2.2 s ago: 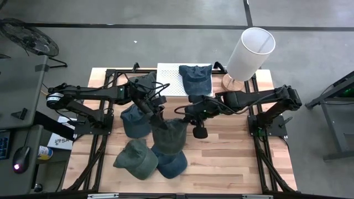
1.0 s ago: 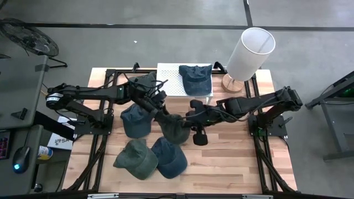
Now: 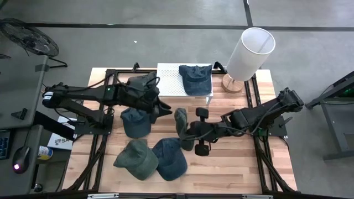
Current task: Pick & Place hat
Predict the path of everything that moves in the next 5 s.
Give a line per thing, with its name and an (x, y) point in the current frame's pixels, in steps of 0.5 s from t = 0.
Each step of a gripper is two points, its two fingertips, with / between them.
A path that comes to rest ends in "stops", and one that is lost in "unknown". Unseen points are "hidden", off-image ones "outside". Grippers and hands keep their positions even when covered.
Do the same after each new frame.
dark green cap: (184, 129) (184, 130) (184, 130) (184, 130) (184, 131) (185, 131) (183, 130) (179, 127) (171, 113) (167, 92) (168, 81)
robot's left gripper: (171, 109)/(172, 113) (178, 116)/(180, 122) (180, 113)/(179, 126) (180, 112)/(179, 125) (183, 114)/(183, 125) (182, 120)/(182, 123) (182, 123)/(182, 123) (179, 119)/(179, 119) (167, 104)/(167, 104) (163, 76)/(163, 76) (168, 68)/(168, 68)
robot's right gripper: (185, 133)/(185, 133) (185, 134)/(185, 134) (186, 136)/(186, 136) (186, 136)/(186, 136) (186, 135)/(186, 135) (186, 134)/(186, 134) (186, 135)/(185, 135) (186, 133)/(186, 129) (193, 126)/(196, 119) (196, 122)/(200, 116) (197, 122)/(200, 116)

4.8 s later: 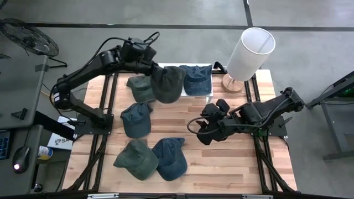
dark green cap: (168, 83) (169, 77) stops
robot's left gripper: (167, 71)/(167, 71) (168, 64)/(169, 64) (170, 65)/(170, 65) (169, 62)/(169, 62) (170, 60)/(170, 60) (170, 60)/(171, 61) (170, 60)/(171, 62) (168, 58)/(172, 63) (168, 60)/(173, 65) (173, 60)/(177, 66) (171, 58)/(177, 66)
robot's right gripper: (197, 122)/(200, 116) (196, 121)/(200, 115) (196, 119)/(200, 113) (196, 118)/(201, 112) (196, 117)/(201, 111) (197, 115)/(202, 109) stops

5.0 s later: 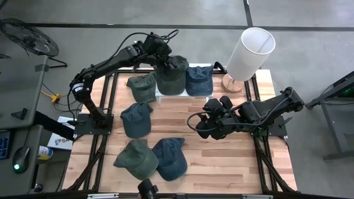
robot's left gripper: (171, 58)/(177, 66) (166, 51)/(174, 59) (165, 51)/(173, 59) (160, 70)/(165, 80) (152, 95)/(158, 105) (147, 122)/(154, 131) (141, 123)/(149, 131) (139, 120)/(147, 129) stops
robot's right gripper: (198, 114)/(203, 109) (198, 111)/(202, 107) (197, 113)/(202, 109) (192, 132)/(194, 125) (190, 157)/(190, 150) (187, 154)/(187, 147) (175, 154)/(175, 144) (166, 154)/(169, 144) (165, 152)/(170, 144) (168, 152)/(172, 145) (172, 148)/(173, 148)

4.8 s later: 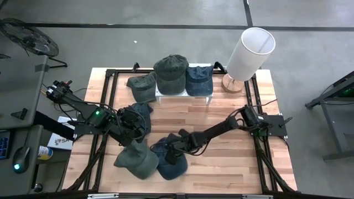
navy blue cap: (170, 158) (171, 156) (186, 146) (191, 128) (194, 108) (200, 86) (200, 78) (198, 75) stops
green cap: (137, 159) (138, 158) (154, 151) (160, 141) (159, 133) stops
robot's right gripper: (171, 150)/(173, 146) (172, 148)/(172, 148) (180, 140)/(180, 140) (187, 122)/(187, 122) (193, 102)/(193, 102) (199, 79)/(199, 79) (200, 69)/(200, 69) (200, 64)/(200, 64) (198, 66)/(198, 66) (199, 67)/(199, 67) (201, 66)/(201, 66)

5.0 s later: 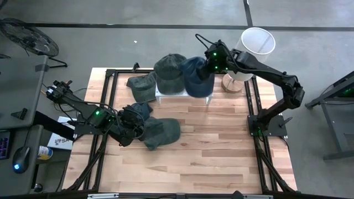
robot's right gripper: (201, 66)/(201, 66) (201, 66)/(203, 64) (195, 62)/(200, 60) (194, 55)/(199, 52) (184, 71)/(186, 66) (178, 122)/(179, 118) (183, 133)/(186, 131) (181, 138)/(184, 136) (179, 133)/(182, 132) (178, 131)/(181, 130) (176, 134)/(179, 132)

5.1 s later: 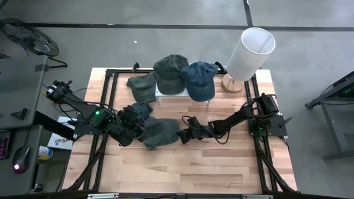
green cap: (159, 133) (158, 133) (158, 134) (165, 128) (177, 116) (182, 111) (188, 106) (188, 108) (188, 109) (189, 109) (180, 112)
robot's left gripper: (141, 120)/(150, 127) (141, 120)/(150, 127) (143, 121)/(152, 128) (153, 123)/(160, 130) (161, 120)/(166, 129) (158, 110)/(165, 119) (160, 109)/(168, 120) (162, 108)/(170, 118) (167, 113)/(171, 118) (169, 116)/(170, 117) (170, 118)/(170, 118)
robot's right gripper: (176, 134)/(179, 132) (177, 134)/(177, 134) (176, 139)/(176, 139) (189, 134)/(189, 134) (201, 126)/(201, 126) (213, 120)/(213, 120) (213, 120)/(213, 120) (212, 122)/(212, 122) (212, 121)/(212, 121) stops

